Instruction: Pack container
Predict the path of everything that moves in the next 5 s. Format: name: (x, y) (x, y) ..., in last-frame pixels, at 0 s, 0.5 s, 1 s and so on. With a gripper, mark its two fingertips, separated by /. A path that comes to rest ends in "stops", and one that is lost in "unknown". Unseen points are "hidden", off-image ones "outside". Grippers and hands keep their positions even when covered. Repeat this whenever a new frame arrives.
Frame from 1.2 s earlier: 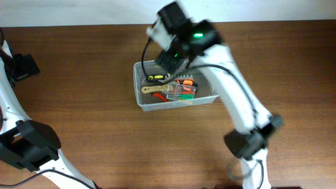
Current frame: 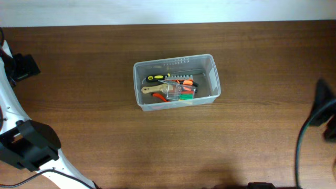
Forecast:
robot's left gripper: (7, 87)/(36, 74) (7, 87)/(36, 74) (8, 87)/(36, 74) (8, 87)/(36, 74) (8, 87)/(36, 74) (12, 96)/(47, 83) (65, 101)/(98, 98) (80, 126)/(109, 123) (83, 129)/(111, 126) stops
robot's right gripper: (311, 83)/outside (247, 127)/(279, 126) (236, 131)/(263, 129) (233, 134)/(259, 133) stops

